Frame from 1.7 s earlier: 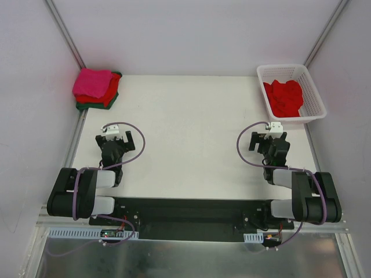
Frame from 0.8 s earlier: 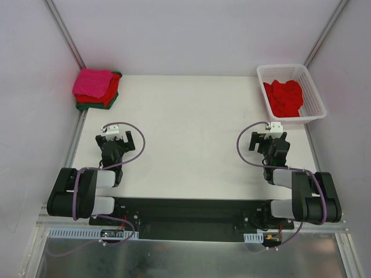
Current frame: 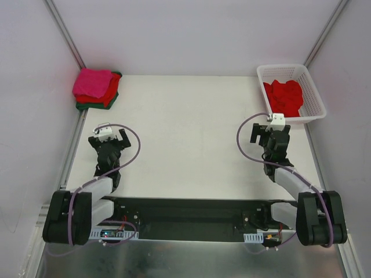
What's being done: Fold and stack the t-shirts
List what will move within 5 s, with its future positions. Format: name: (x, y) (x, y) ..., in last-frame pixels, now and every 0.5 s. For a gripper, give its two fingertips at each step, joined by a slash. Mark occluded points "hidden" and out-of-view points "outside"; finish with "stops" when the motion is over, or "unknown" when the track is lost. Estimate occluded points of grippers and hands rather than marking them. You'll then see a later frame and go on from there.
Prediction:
robot's left gripper: (102, 136)/(122, 132) (103, 126)/(123, 120) (118, 118)/(137, 115) (114, 117)/(133, 112) (117, 122)/(135, 115) (113, 124)/(131, 115) (124, 127)/(142, 122) (125, 131)/(143, 128) (125, 133)/(143, 130) (125, 135)/(142, 132) (124, 137)/(142, 134)
robot's right gripper: (256, 129)/(275, 130) (263, 113)/(284, 117) (273, 101)/(296, 106) (280, 96)/(303, 102) (283, 96)/(306, 105) (279, 100)/(301, 108) (282, 94)/(301, 103) (276, 92)/(293, 101) (272, 96)/(288, 104) (274, 102)/(290, 110) (277, 102)/(289, 108)

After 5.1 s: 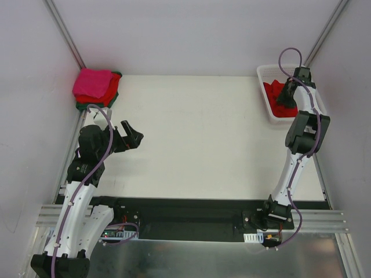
red t-shirt: (283, 98) (283, 98) (281, 96) (267, 92) (251, 114) (241, 128) (235, 130) (232, 136) (233, 143) (240, 145) (240, 146)
white plastic basket: (291, 93) (291, 93) (291, 93) (291, 94) (280, 103) (264, 120) (255, 128) stops
robot's left gripper: (124, 137)/(142, 134) (124, 137)/(142, 134) (125, 137)/(143, 134) (127, 141)/(144, 137) (129, 142)/(146, 138) (133, 141)/(148, 137) (146, 142)/(161, 139) (182, 144)/(193, 147) (216, 147)/(224, 150) (234, 147)/(236, 147) (235, 148)/(235, 148)
robot's right gripper: (280, 104)/(285, 107) (283, 105)/(283, 105) (285, 82)/(285, 82) (262, 66)/(262, 66) (229, 105)/(229, 105) (240, 107)/(240, 107) (239, 89)/(239, 89) (228, 112)/(228, 112) (236, 115)/(236, 115) (244, 121)/(244, 121) (247, 127)/(247, 127)

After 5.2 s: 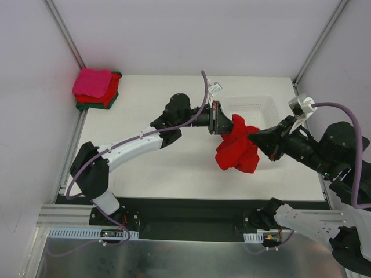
red t-shirt: (238, 147) (223, 140) (197, 147) (183, 167) (180, 171) stops
white plastic basket: (254, 129) (254, 129) (254, 129) (254, 129) (254, 129) (253, 129) (259, 123) (273, 113) (284, 101) (292, 95) (293, 92)
robot's left gripper: (240, 129)/(241, 129) (227, 120)/(227, 120) (177, 125)/(178, 125) (178, 146)/(179, 146) (177, 146)/(178, 146) (177, 149)/(177, 149) (174, 150)/(175, 150) stops
robot's right gripper: (248, 134)/(248, 134) (249, 138)/(249, 138) (237, 142)/(237, 142) (216, 156)/(234, 148) (218, 150)/(237, 145) (225, 150)/(231, 149) (231, 143)/(233, 143) (247, 129)/(249, 128) (256, 116)/(257, 116) (265, 110)/(267, 110) (268, 111)/(271, 110)

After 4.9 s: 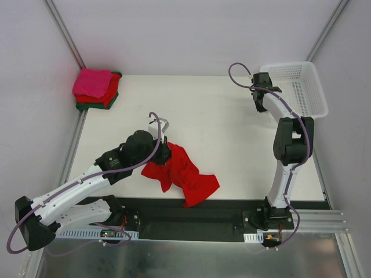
red t-shirt: (180, 172) (180, 172) (180, 172) (180, 172) (180, 172) (180, 172) (180, 173) (180, 173) (188, 170) (200, 160) (205, 151)
robot's left gripper: (172, 152)/(173, 152) (172, 152)/(173, 152) (173, 152)/(173, 152) (171, 151)/(172, 151) (169, 150)/(170, 150) (169, 152)/(169, 152) (166, 153)/(167, 153) stops
robot's right gripper: (268, 110)/(269, 110) (265, 115)/(283, 111) (250, 98)/(271, 93) (228, 146)/(248, 144) (216, 169)/(233, 170) (192, 182)/(209, 181) (185, 178)/(194, 178) (190, 179)/(190, 179) (202, 160)/(202, 160) (225, 133)/(225, 133) (238, 121)/(238, 121)

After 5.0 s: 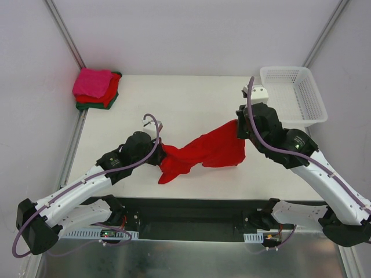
red t-shirt: (205, 151) (210, 151) (210, 138) (218, 134) (219, 138) (224, 142) (225, 144) (227, 145) (224, 147) (215, 140) (217, 130)
robot's left gripper: (165, 153)/(165, 154) (158, 152)/(171, 155) (155, 151)/(173, 156) (154, 152)/(173, 157) (161, 150)/(179, 155) (176, 150)/(193, 155) (180, 148)/(196, 152) (189, 149)/(192, 150) (185, 143)/(185, 143) (165, 116)/(165, 116) (142, 103)/(142, 103)
robot's right gripper: (238, 121)/(238, 121) (237, 121)/(237, 121) (234, 97)/(234, 97) (234, 93)/(234, 93) (243, 98)/(243, 98) (252, 103)/(252, 103) (254, 106)/(254, 106) (258, 109)/(258, 109) (261, 112)/(261, 112) (276, 108)/(276, 108) (306, 100)/(306, 100)

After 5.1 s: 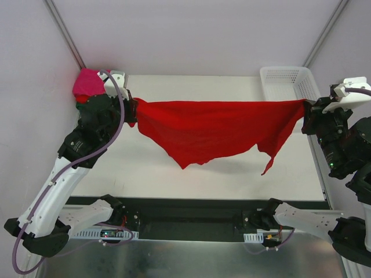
red t-shirt: (217, 127) (216, 124) (211, 127) (203, 119) (200, 130) (197, 160) (196, 169) stops
robot's left gripper: (136, 100)/(137, 100) (127, 98)/(127, 98) (125, 96)/(125, 96) (139, 82)/(139, 82) (135, 118)/(135, 118) (149, 152)/(150, 152) (147, 162)/(148, 162) (140, 170)/(152, 171) (139, 151)/(153, 153) (145, 148)/(159, 150) (145, 150)/(159, 152)
robot's right gripper: (306, 99)/(306, 99) (307, 102)/(307, 102) (299, 105)/(299, 105) (274, 93)/(274, 93) (264, 131)/(264, 131) (247, 166)/(247, 166) (249, 180)/(249, 180) (240, 190)/(256, 184) (239, 182)/(258, 178) (233, 180)/(252, 180) (233, 170)/(252, 172)

